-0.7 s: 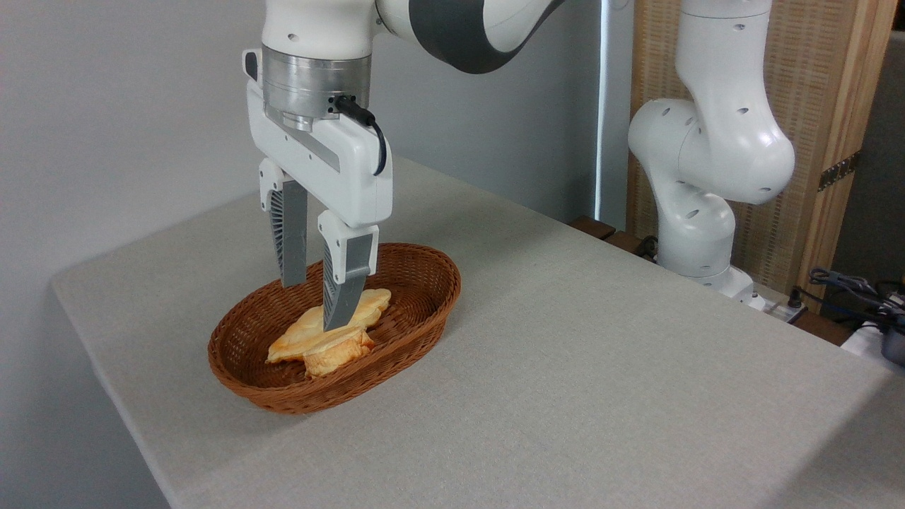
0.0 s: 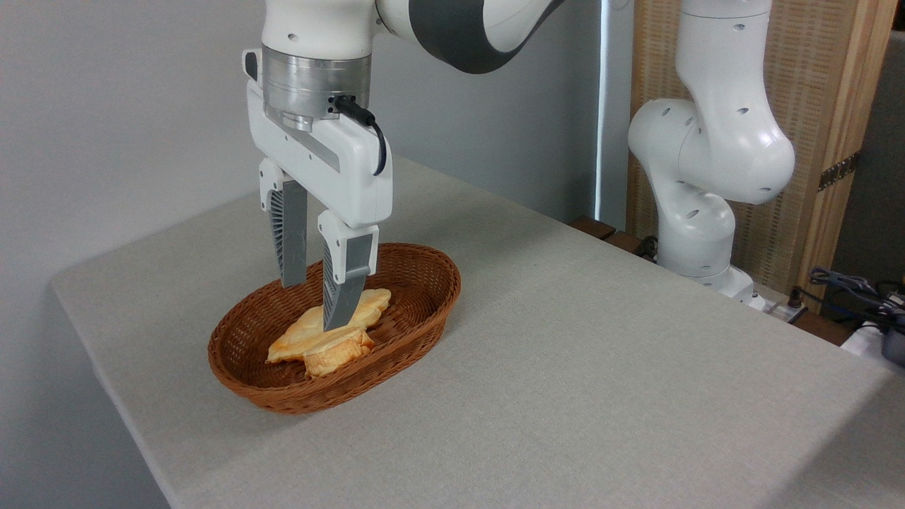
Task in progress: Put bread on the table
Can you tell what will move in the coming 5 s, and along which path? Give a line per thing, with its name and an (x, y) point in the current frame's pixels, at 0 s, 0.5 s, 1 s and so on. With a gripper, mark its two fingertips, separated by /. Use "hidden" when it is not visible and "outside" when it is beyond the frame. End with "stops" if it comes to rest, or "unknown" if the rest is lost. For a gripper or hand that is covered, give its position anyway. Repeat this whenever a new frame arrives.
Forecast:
white gripper with gray fingers: (334, 328)/(294, 284) (334, 328)/(294, 284) (339, 324)/(301, 281) (345, 322)/(313, 281) (346, 340)/(319, 299) (343, 361)/(319, 319) (341, 359)/(321, 323) (337, 351)/(324, 328) (331, 343)/(323, 328) (325, 333)/(319, 322) (320, 324)/(316, 316)

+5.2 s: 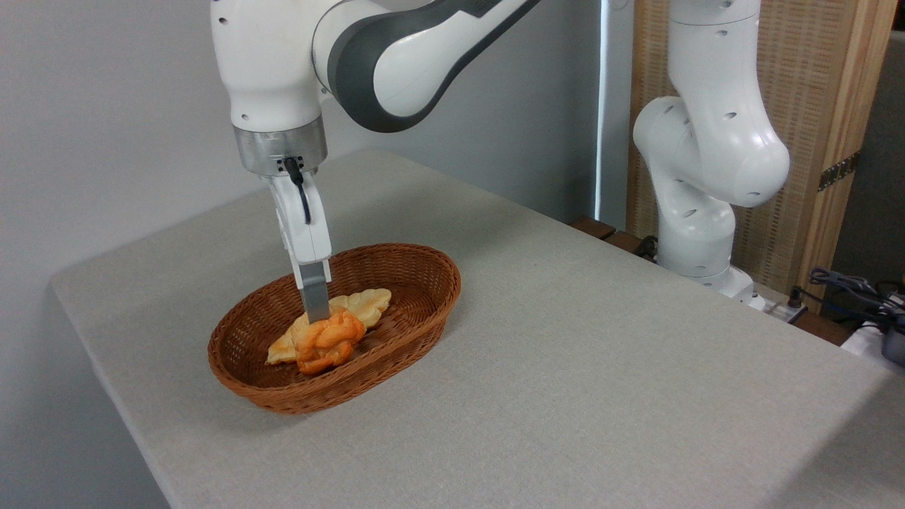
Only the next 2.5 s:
round golden bread bun: (330, 342) (330, 342) (350, 345) (371, 347) (422, 391) (460, 426)
white gripper with gray fingers: (320, 321)/(315, 314) (318, 318)/(315, 312) (343, 322)/(338, 316) (367, 326)/(360, 320) (395, 361)/(386, 353) (397, 367)/(386, 355)

